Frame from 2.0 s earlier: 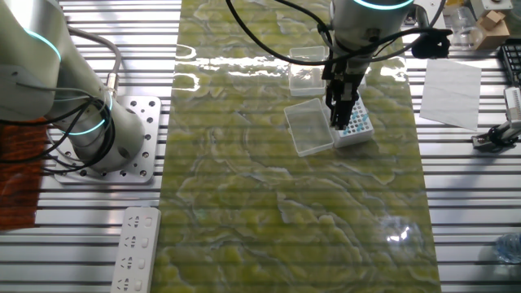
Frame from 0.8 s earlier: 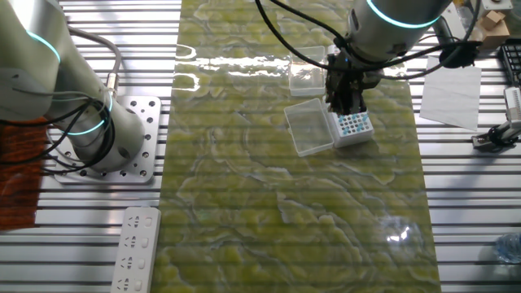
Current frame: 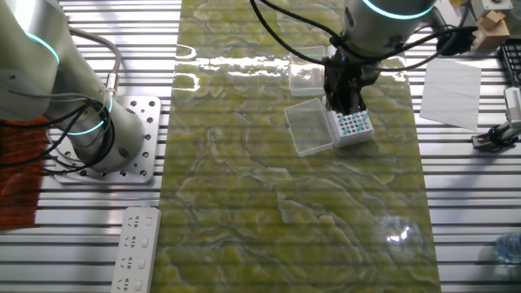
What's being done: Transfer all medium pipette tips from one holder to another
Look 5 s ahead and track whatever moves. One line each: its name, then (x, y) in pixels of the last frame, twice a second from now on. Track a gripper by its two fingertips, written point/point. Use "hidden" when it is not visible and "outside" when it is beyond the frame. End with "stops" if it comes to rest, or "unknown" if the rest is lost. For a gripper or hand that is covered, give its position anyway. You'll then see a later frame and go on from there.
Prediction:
blue pipette tip: (345, 133) (345, 133) (345, 133) (345, 133) (345, 131) (344, 127) (343, 122) (344, 114) (347, 105) (347, 103) (344, 90)
gripper: (331, 108)/(331, 108) (337, 118)/(337, 119) (346, 125)/(351, 132) (345, 126)/(350, 133) (344, 128)/(349, 135) (344, 129)/(348, 136) (348, 124)/(349, 126) (345, 105)/(347, 108) (349, 98)/(349, 101) (348, 98)/(349, 101) (345, 81)/(347, 83)

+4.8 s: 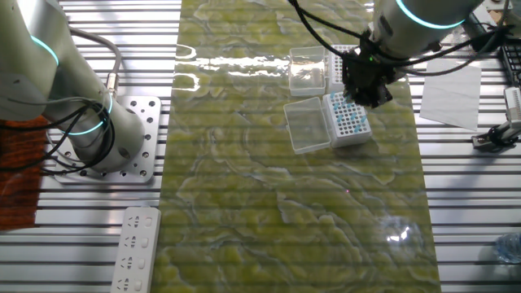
blue pipette tip: (346, 102) (340, 73) (335, 49) (335, 45) (337, 41) stops
gripper: (348, 96)/(349, 99) (342, 57)/(343, 59) (339, 41)/(340, 43) (339, 39)/(340, 41) (339, 35)/(340, 37) stops

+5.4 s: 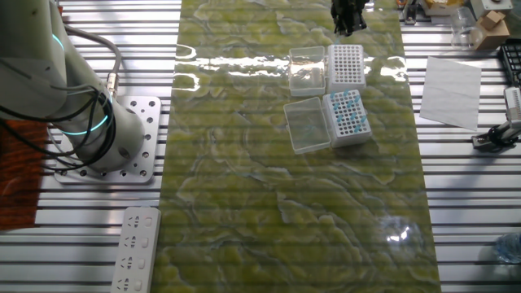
blue pipette tip: (335, 42) (334, 47) (333, 52) hidden hidden hidden hidden hidden hidden hidden (335, 50)
blue pipette tip: (332, 97) (332, 97) (332, 97) (332, 97) (332, 97) (332, 97) (332, 97) (332, 97) (332, 95) (331, 93) (332, 72)
gripper: (338, 35)/(338, 37) (337, 36)/(339, 38) (330, 44)/(338, 55) (322, 72)/(333, 84) (325, 84)/(330, 90) (328, 87)/(333, 93) (328, 90)/(334, 95) (330, 93)/(335, 99) (330, 92)/(336, 98) (334, 93)/(335, 94) (336, 62)/(337, 63)

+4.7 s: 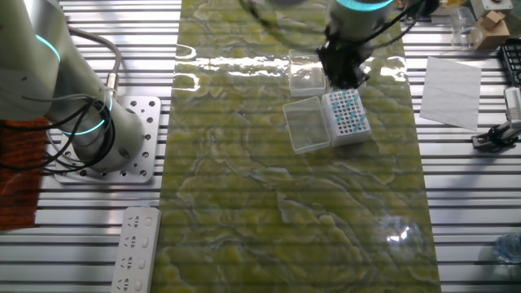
blue pipette tip: (331, 92) (333, 59) (335, 53) (337, 47) (339, 42) (338, 43) (338, 44) (337, 45) (337, 47) (337, 51) (336, 54)
gripper: (335, 85)/(336, 86) (336, 49)/(337, 51) (335, 29)/(336, 31) (341, 29)/(342, 31) (342, 34)/(343, 36) (341, 36)/(342, 38) (341, 38)/(342, 39) (341, 39)/(342, 41) (341, 41)/(342, 43) (339, 40)/(343, 46) (340, 56)/(346, 61)

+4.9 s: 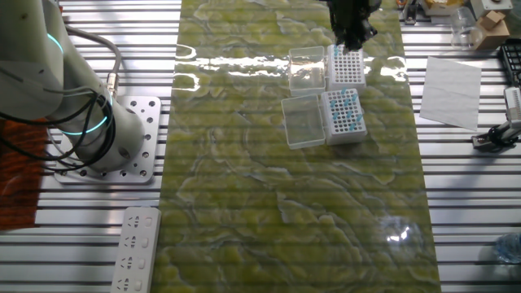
blue pipette tip: (343, 93) (343, 93) (343, 93) (343, 93) (344, 92) (346, 85) (348, 68) (347, 57) (343, 55) stops
gripper: (340, 48)/(345, 53) (339, 72)/(346, 78) (341, 84)/(347, 89) (341, 87)/(347, 92) (341, 88)/(347, 93) (349, 85)/(351, 86) (353, 61)/(354, 63) (351, 49)/(353, 51) (345, 49)/(347, 50) stops

